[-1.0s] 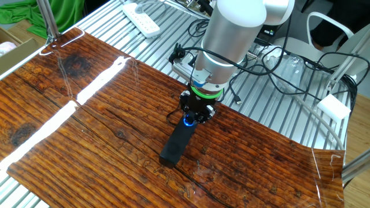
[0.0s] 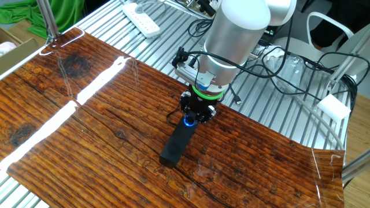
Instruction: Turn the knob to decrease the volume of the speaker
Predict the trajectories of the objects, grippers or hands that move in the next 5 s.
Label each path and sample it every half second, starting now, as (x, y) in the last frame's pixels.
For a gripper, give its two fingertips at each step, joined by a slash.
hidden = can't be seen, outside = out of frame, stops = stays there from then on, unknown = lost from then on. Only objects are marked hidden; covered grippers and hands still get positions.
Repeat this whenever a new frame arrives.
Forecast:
black robot gripper: (186, 118)/(194, 122) (186, 118)/(194, 122) (186, 118)/(194, 122) (184, 118)/(195, 123) (183, 117)/(195, 123) (183, 117)/(195, 123) (182, 116)/(196, 123) (184, 113)/(197, 120) (186, 107)/(200, 115) (187, 102)/(201, 110) (187, 96)/(201, 104)

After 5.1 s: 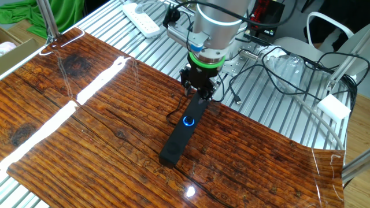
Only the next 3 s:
black robot gripper: (187, 95)/(201, 102) (186, 92)/(200, 99) (187, 86)/(201, 94) (189, 86)/(200, 91) (192, 87)/(197, 89) stops

